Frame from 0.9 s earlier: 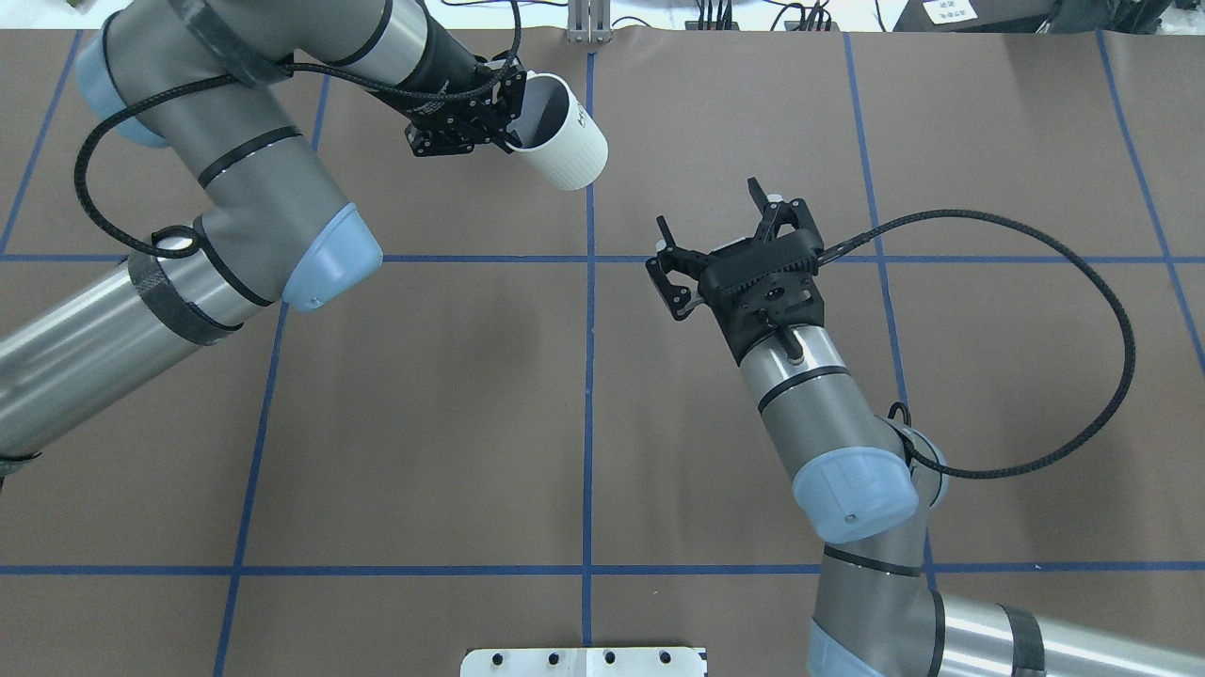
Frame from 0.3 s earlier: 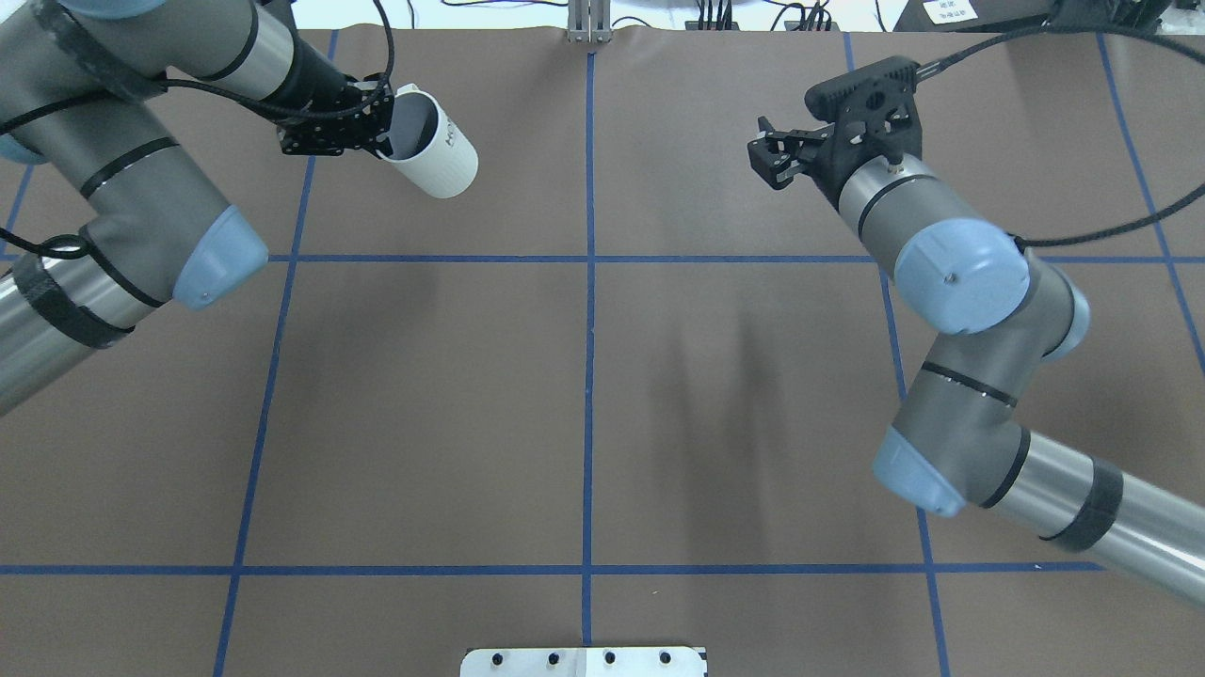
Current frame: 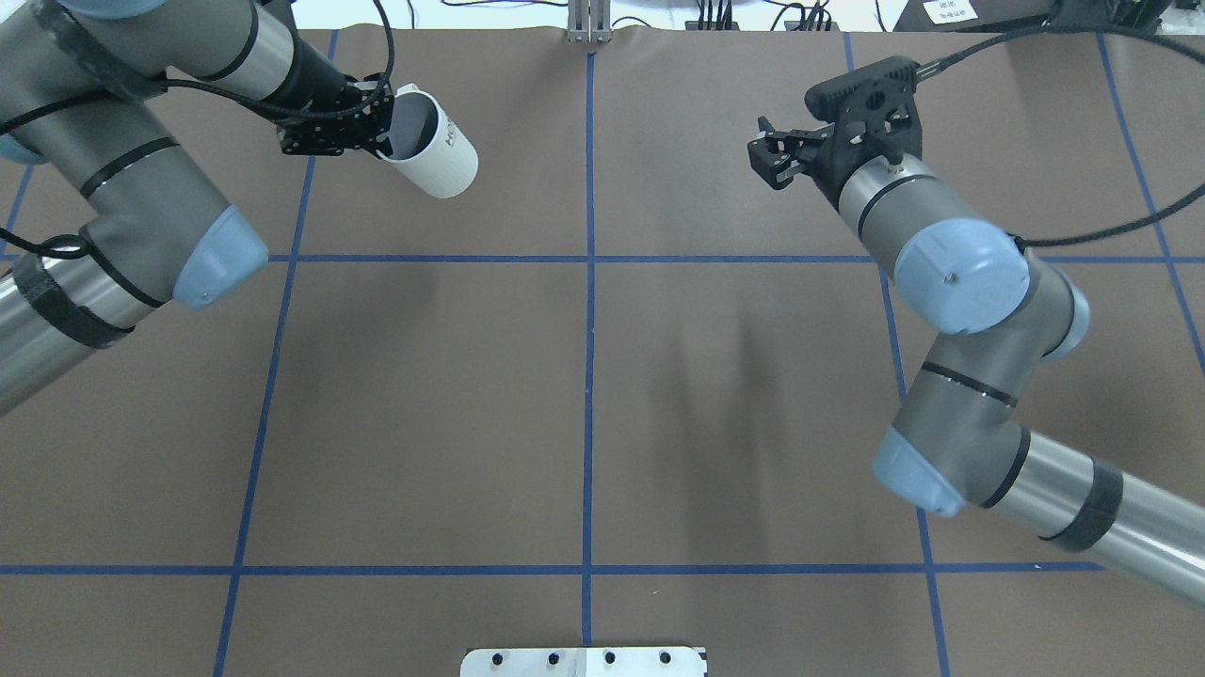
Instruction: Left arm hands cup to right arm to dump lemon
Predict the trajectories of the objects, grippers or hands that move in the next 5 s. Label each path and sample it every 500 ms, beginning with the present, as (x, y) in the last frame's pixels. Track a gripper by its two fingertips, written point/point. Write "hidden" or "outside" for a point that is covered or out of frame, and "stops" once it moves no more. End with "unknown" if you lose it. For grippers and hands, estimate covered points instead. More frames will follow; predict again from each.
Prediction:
white mug: (429, 143) (251, 240) (188, 280) (150, 307) stops
robot's left gripper: (321, 177)/(324, 176) (199, 241)/(201, 241) (123, 277)/(125, 277) (106, 295)/(111, 296) (85, 288)/(126, 297) outside/(52, 255) outside outside outside outside outside
robot's right gripper: (813, 119)/(888, 93) (932, 114)/(1003, 101) (1049, 105)/(1123, 89) (1143, 93)/outside (1166, 97)/outside (1179, 117)/outside outside outside outside outside outside

